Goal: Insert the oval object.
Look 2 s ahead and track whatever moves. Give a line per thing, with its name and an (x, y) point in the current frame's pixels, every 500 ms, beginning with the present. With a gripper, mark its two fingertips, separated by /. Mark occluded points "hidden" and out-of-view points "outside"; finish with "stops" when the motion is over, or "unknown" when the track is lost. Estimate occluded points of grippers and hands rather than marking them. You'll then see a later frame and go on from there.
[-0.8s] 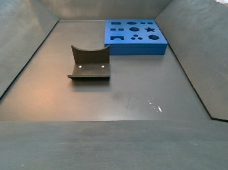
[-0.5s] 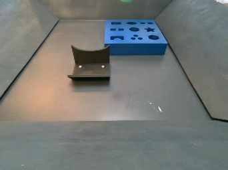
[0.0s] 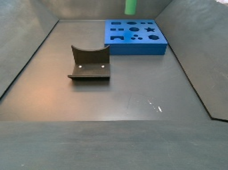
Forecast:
green oval peg: (131, 4) (132, 7) (133, 10) (133, 12) (134, 15)
robot gripper: outside outside outside (128, 3)/(140, 3) (128, 8)/(140, 8)

